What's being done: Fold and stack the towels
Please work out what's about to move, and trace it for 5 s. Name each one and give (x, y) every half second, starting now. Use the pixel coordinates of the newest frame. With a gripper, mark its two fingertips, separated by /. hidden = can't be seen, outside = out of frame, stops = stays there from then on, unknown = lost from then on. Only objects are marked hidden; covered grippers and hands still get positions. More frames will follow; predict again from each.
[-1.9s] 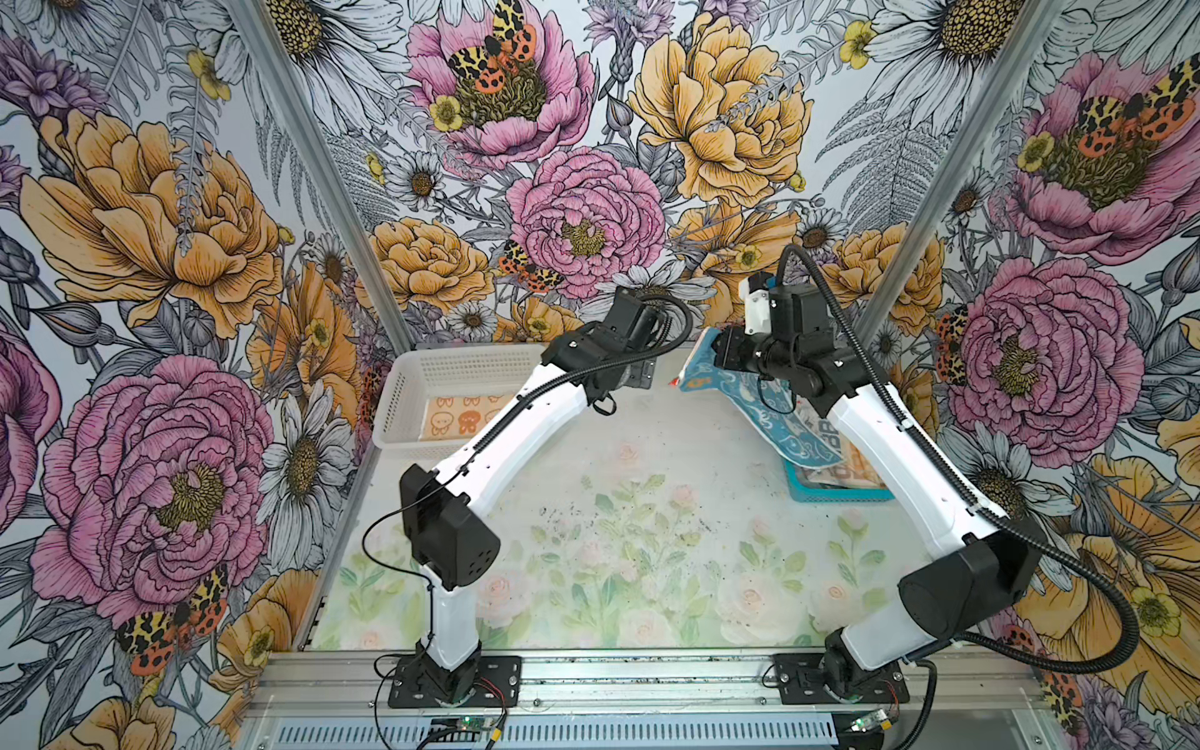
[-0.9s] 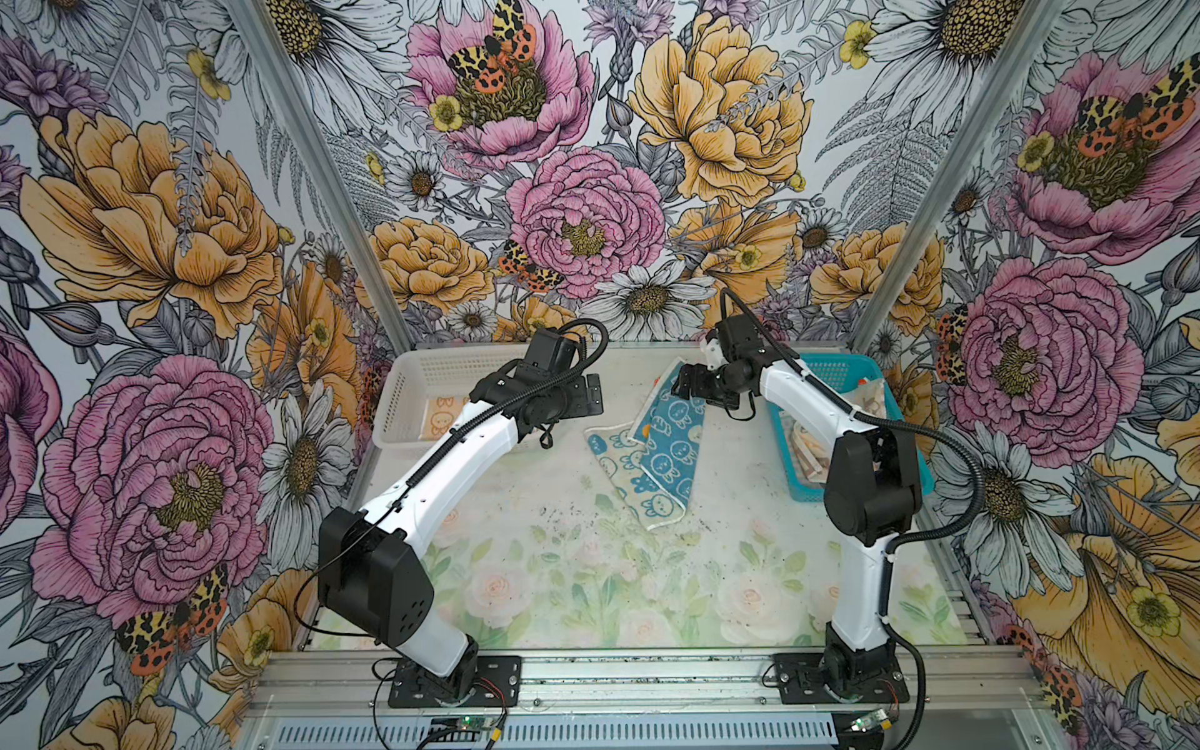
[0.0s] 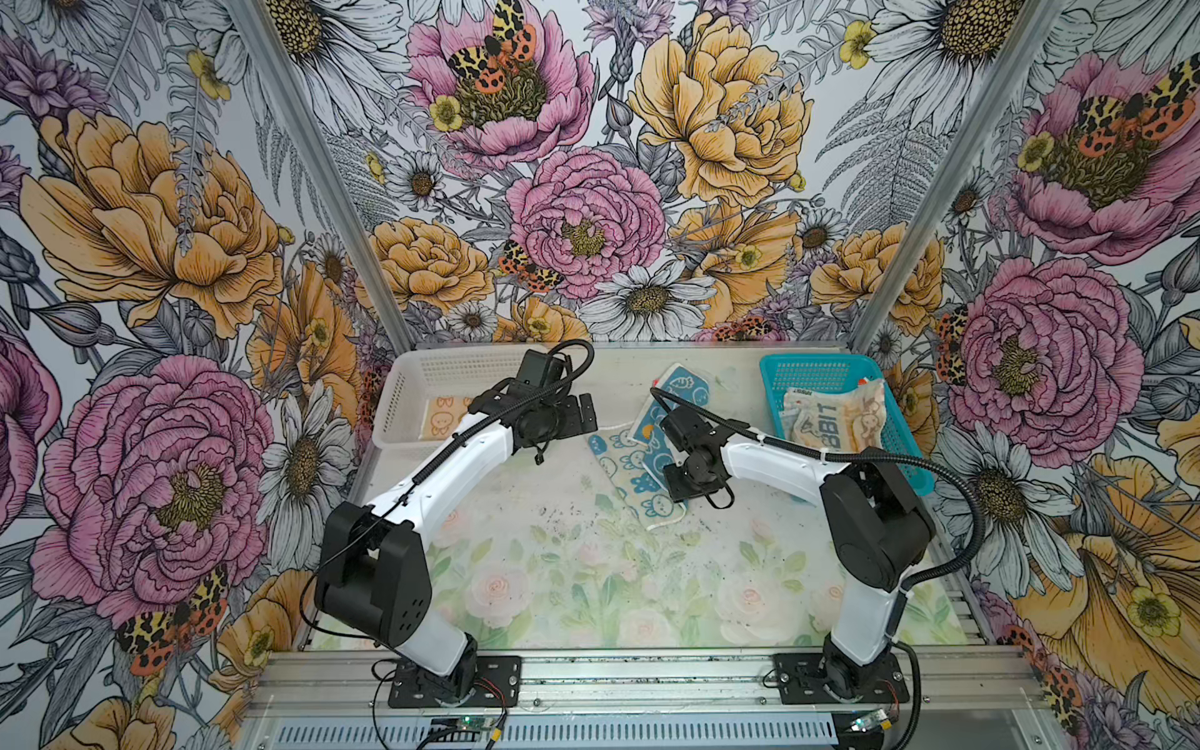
blue and white rabbit-print towel: (652, 450) (652, 450) (652, 450) (652, 450) (664, 426) stops
robot's left gripper: (550, 428)/(595, 417) (553, 428)/(598, 417) (555, 428)/(600, 418) (554, 433)/(599, 422) (554, 436)/(599, 426) (567, 447)/(611, 438) (573, 446)/(616, 437) (574, 449)/(617, 440) (578, 465)/(617, 459) (595, 457)/(623, 455) (592, 461)/(612, 462)
robot's right gripper: (671, 494)/(690, 489) (680, 496)/(689, 493) (672, 507)/(689, 501) (677, 499)/(678, 499) (695, 378)/(696, 378) (702, 391)/(735, 391) (686, 464)/(712, 461) (687, 466)/(707, 463) (697, 464)/(699, 463) (704, 469)/(706, 468) (705, 469)/(707, 469)

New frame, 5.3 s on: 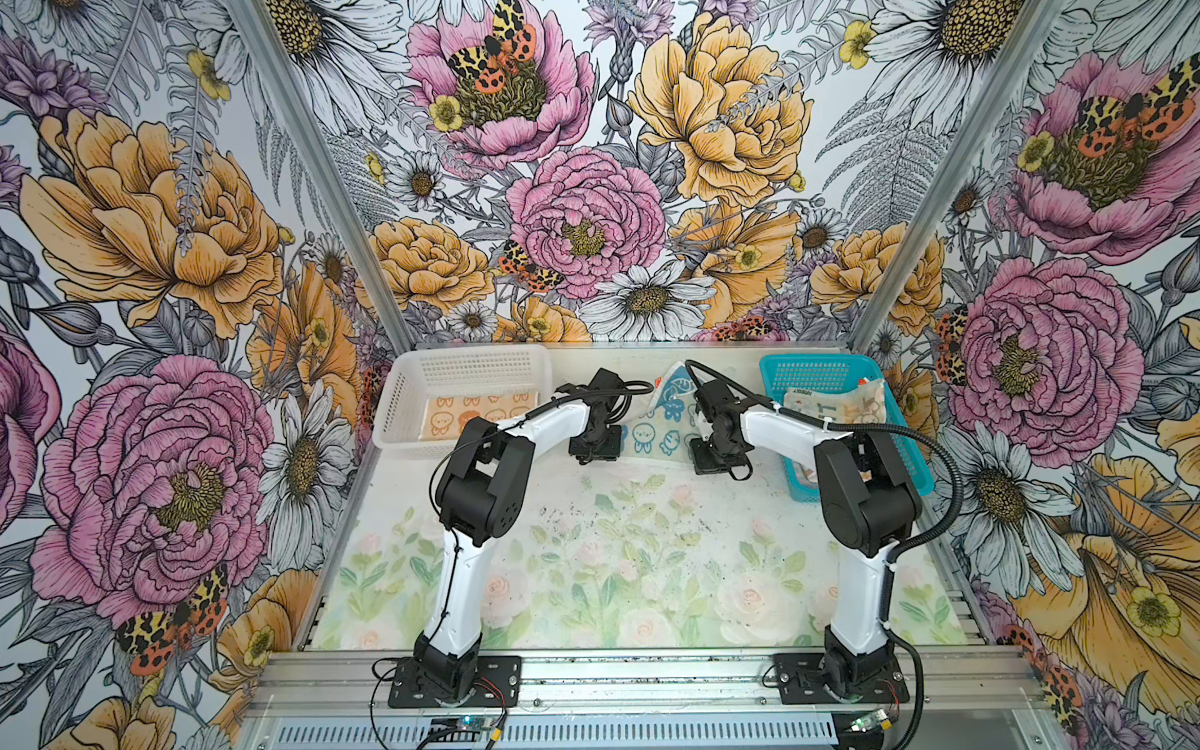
blue and white rabbit-print towel: (669, 418) (669, 418) (657, 387) (647, 373) (649, 404) (655, 432) (657, 441) (658, 445) (658, 447) (660, 440) (661, 431)
robot's left gripper: (597, 458)/(613, 458) (609, 460)/(610, 460) (597, 371)/(599, 371) (581, 301)/(583, 300) (591, 293)/(592, 292) (603, 335)/(604, 335) (602, 358)/(603, 357) (601, 409)/(602, 409) (603, 397)/(604, 397) (604, 376)/(605, 375) (612, 356)/(613, 356)
robot's right gripper: (705, 469)/(706, 469) (707, 469)/(709, 469) (709, 377)/(711, 377) (744, 321)/(746, 321) (782, 308)/(784, 308) (716, 328)/(718, 328) (712, 372)/(713, 373) (718, 416)/(720, 416) (724, 423)/(725, 424) (727, 396)/(728, 396) (730, 366)/(731, 366)

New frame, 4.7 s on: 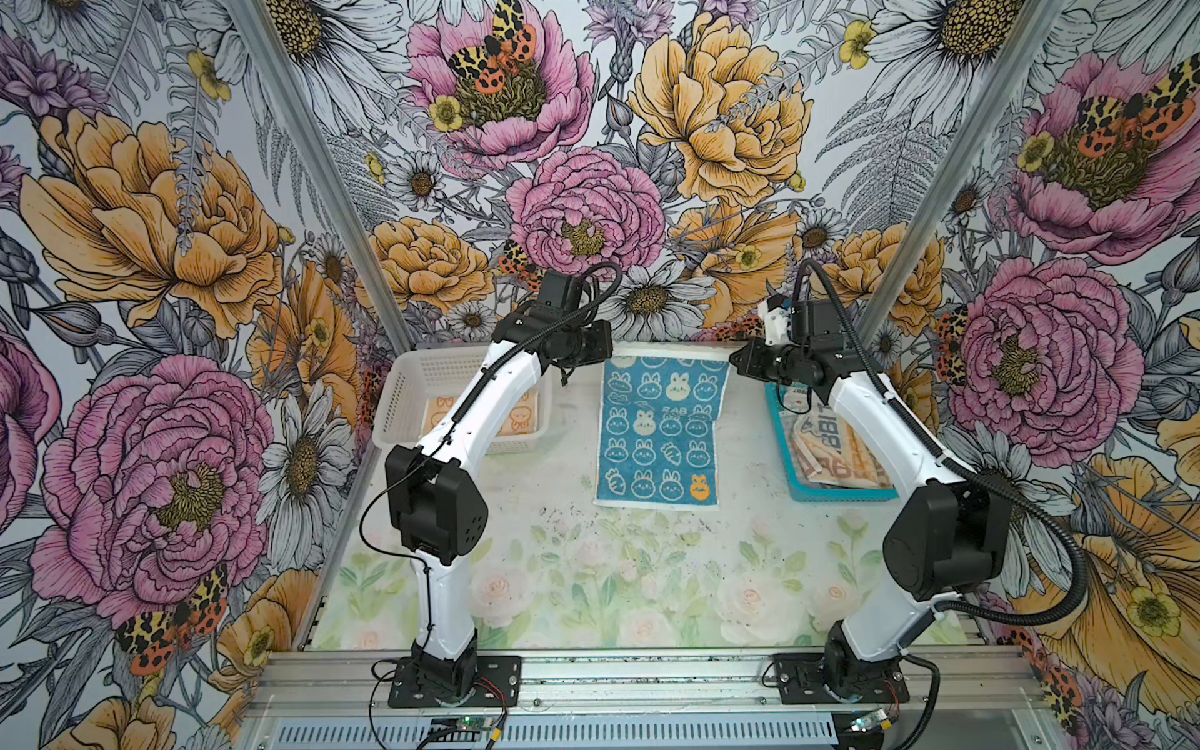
blue and white rabbit-print towel: (662, 426) (660, 435) (658, 456) (659, 445) (660, 434) (660, 424) (658, 444) (658, 451) (657, 456) (656, 454) (653, 444)
robot's left gripper: (608, 348)/(609, 348) (609, 366)/(610, 366) (591, 448)/(592, 448) (599, 462)/(601, 462) (607, 369)/(608, 369) (610, 346)/(611, 345) (601, 418)/(603, 418) (601, 459)/(602, 459) (601, 463)/(601, 463) (596, 495)/(598, 495) (594, 459)/(595, 459)
robot's right gripper: (734, 358)/(736, 359) (728, 380)/(729, 380) (713, 462)/(714, 463) (720, 464)/(722, 465) (724, 373)/(725, 373) (726, 349)/(728, 350) (719, 420)/(720, 420) (720, 466)/(722, 467) (723, 471)/(724, 472) (715, 501)/(716, 501) (707, 473)/(708, 473)

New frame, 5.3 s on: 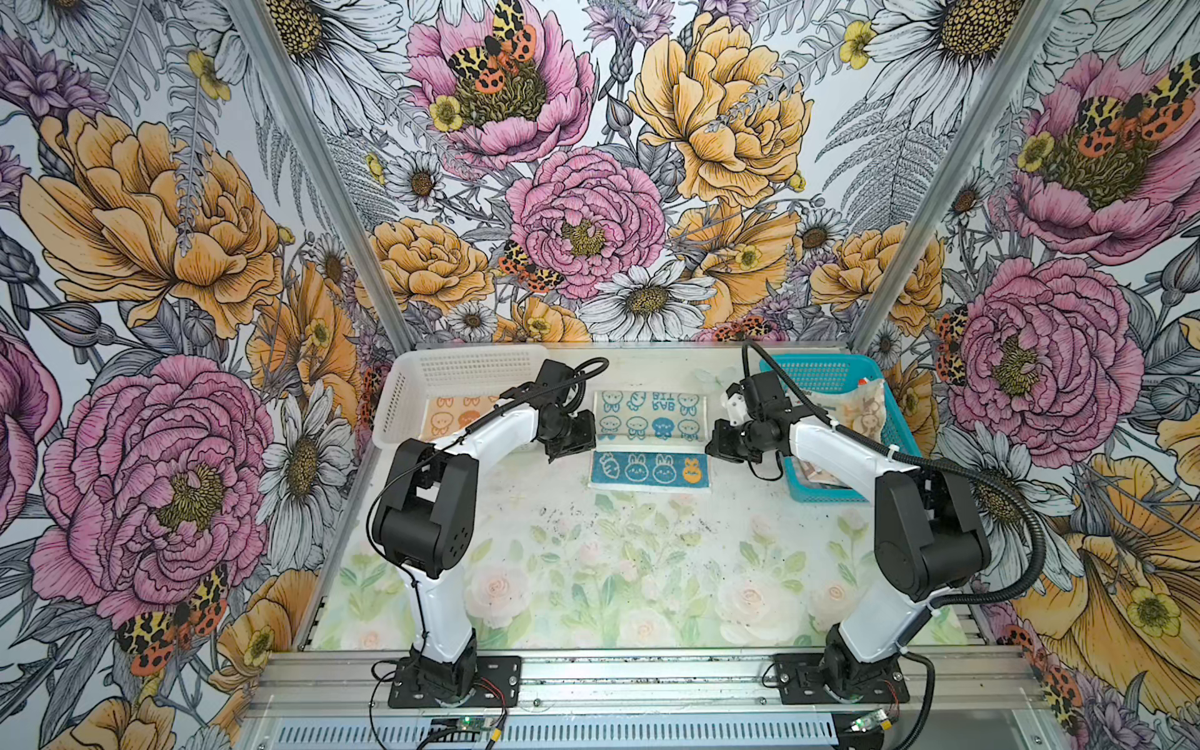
robot's left gripper: (591, 445)/(592, 445) (591, 481)/(592, 481) (591, 477)/(592, 477) (591, 486)/(593, 486) (590, 493)/(599, 491) (581, 440)/(622, 429) (595, 402)/(631, 387) (600, 426)/(636, 411) (623, 439)/(660, 425) (595, 414)/(629, 396) (601, 414)/(635, 397)
robot's right gripper: (709, 450)/(711, 450) (709, 486)/(711, 486) (709, 486)/(710, 487) (709, 491)/(711, 492) (709, 495)/(718, 496) (693, 438)/(733, 448) (663, 394)/(694, 411) (666, 395)/(695, 413) (679, 385)/(708, 402) (669, 393)/(700, 408) (669, 426)/(701, 440)

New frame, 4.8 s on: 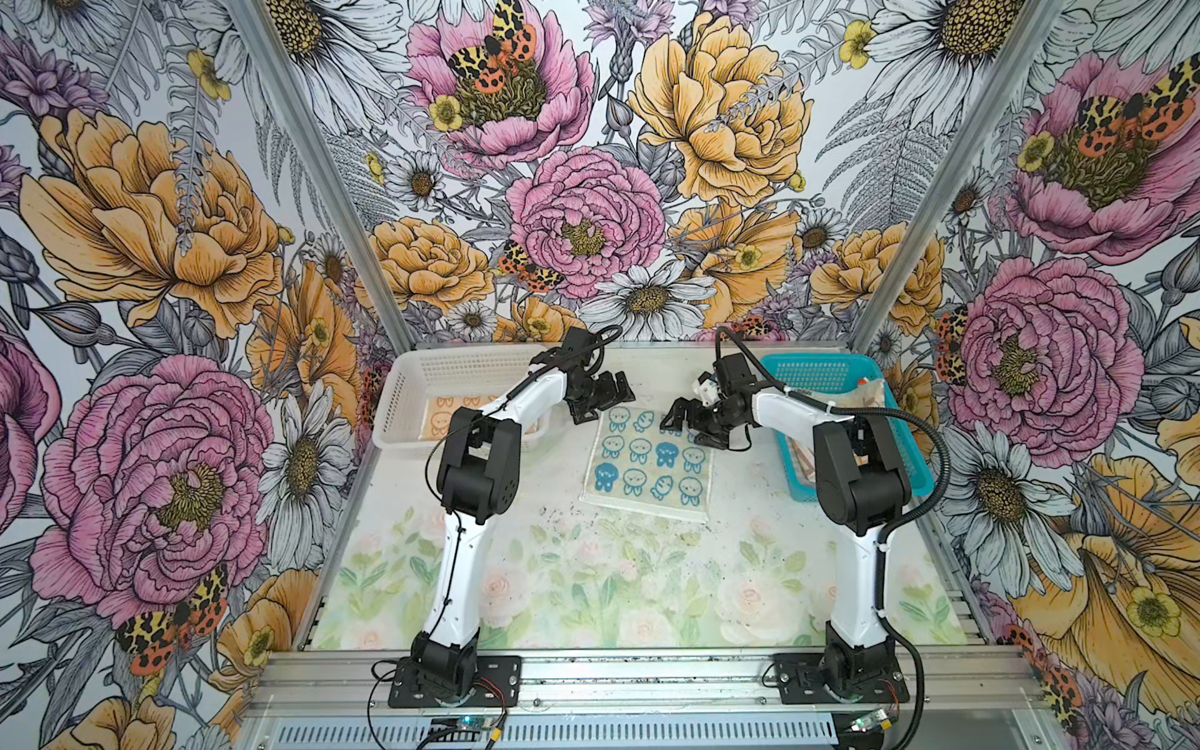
robot's left gripper: (600, 415)/(634, 398) (605, 403)/(640, 386) (623, 398)/(657, 381) (626, 419)/(660, 404) (622, 417)/(656, 401) (622, 417)/(656, 402) (622, 418)/(656, 403) (612, 413)/(646, 397) (593, 399)/(624, 391) (596, 408)/(616, 404) (599, 408)/(609, 407)
robot's right gripper: (663, 426)/(695, 440) (673, 412)/(704, 425) (674, 401)/(705, 412) (685, 402)/(720, 413) (694, 423)/(725, 431) (701, 421)/(719, 424) (707, 423)/(711, 424) (703, 409)/(704, 410) stops

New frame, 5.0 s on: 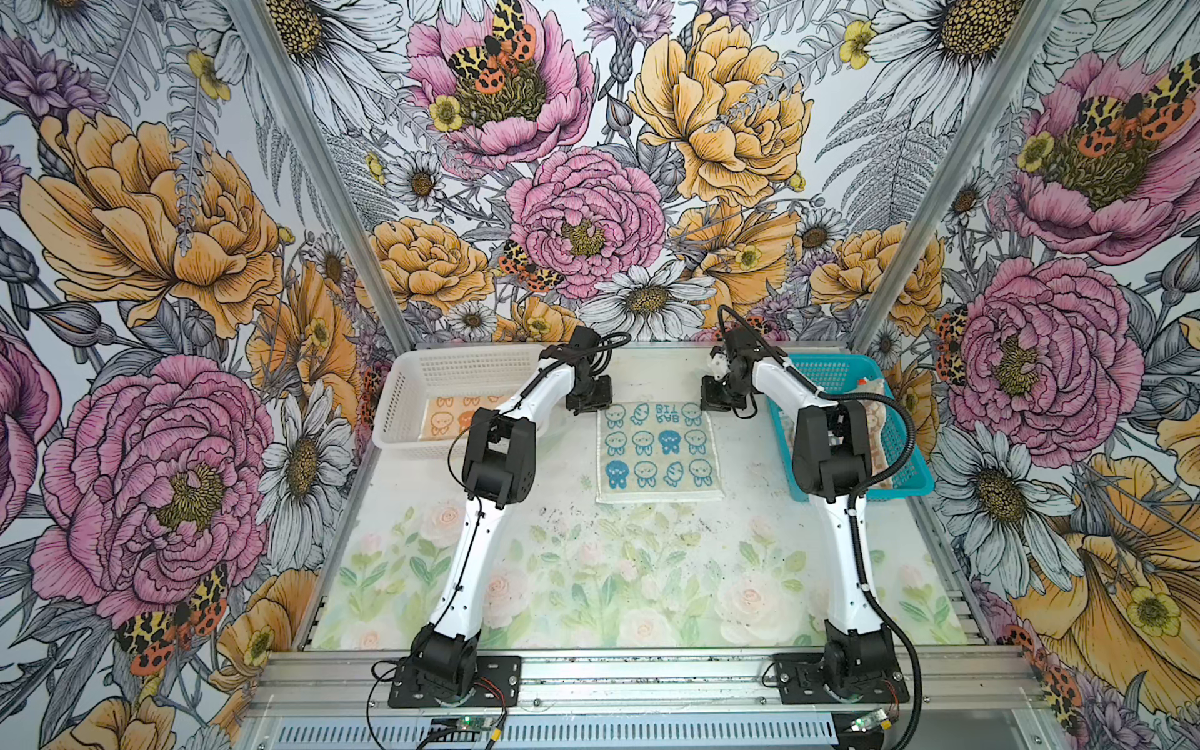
blue and white rabbit-print towel: (658, 452) (657, 452) (655, 447) (654, 452) (654, 465) (654, 471) stops
robot's left gripper: (599, 408)/(609, 407) (603, 408)/(603, 408) (602, 401)/(602, 401) (600, 402)/(601, 402) (594, 430)/(595, 430) (594, 449)/(595, 449) (597, 458)/(598, 458) (595, 456)/(596, 456) (580, 459)/(614, 454) (614, 457)/(654, 448) (603, 478)/(642, 467)
robot's right gripper: (704, 407)/(705, 407) (704, 407)/(705, 407) (709, 399)/(709, 399) (715, 419)/(716, 420) (713, 453)/(714, 453) (715, 462)/(716, 462) (716, 475)/(717, 475) (716, 470)/(717, 470) (707, 474)/(730, 479) (676, 467)/(712, 477) (675, 481)/(710, 492)

